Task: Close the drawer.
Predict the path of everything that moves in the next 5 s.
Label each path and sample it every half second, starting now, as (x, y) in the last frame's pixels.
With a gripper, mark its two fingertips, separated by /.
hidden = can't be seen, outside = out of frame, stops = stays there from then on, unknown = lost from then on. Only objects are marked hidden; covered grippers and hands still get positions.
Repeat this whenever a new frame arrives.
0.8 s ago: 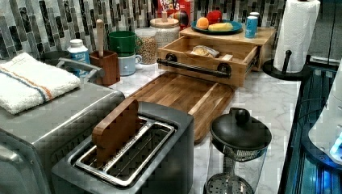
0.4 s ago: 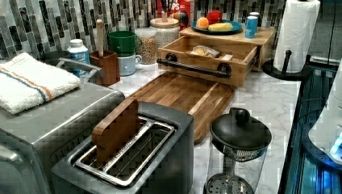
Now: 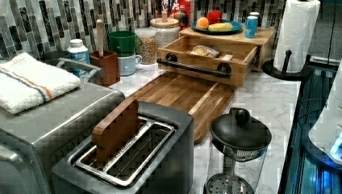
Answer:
wooden drawer with black handle: (208, 59) (208, 59) (208, 59) (208, 59) (208, 59) (208, 59) (211, 56) (215, 53) (221, 49) (226, 45) (226, 45)
black robot gripper: (159, 16)/(170, 13) (158, 25)/(170, 22) (158, 39)/(168, 37) (160, 60)/(163, 58) (170, 70)/(172, 69) (184, 79)/(185, 78) (189, 77)/(191, 75) (193, 72)/(195, 71) (200, 65)/(201, 64) (205, 60)/(207, 59) (205, 60)/(207, 59)

